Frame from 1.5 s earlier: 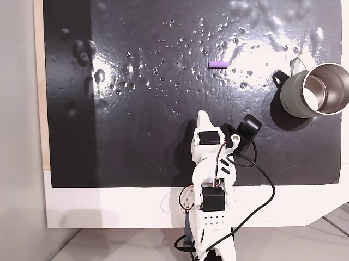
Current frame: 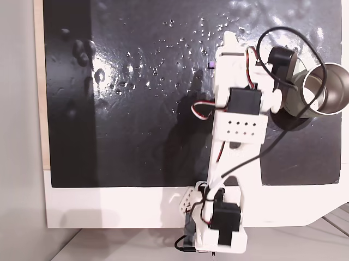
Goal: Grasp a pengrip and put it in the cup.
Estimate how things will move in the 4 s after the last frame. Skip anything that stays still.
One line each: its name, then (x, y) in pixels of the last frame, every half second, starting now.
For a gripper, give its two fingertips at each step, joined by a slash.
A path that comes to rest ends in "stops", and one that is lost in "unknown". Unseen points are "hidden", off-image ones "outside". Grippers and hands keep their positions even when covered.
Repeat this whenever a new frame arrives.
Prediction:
purple pengrip: (219, 65) hidden hidden hidden hidden (245, 45) (305, 56) (309, 67) (313, 79)
gripper: (225, 68)/(228, 42) (223, 71)/(224, 48) (221, 74)/(222, 61) (221, 74)/(221, 73) (230, 52)/(230, 51) (248, 46)/(248, 45) (307, 53)/(308, 52) (348, 79)/outside outside

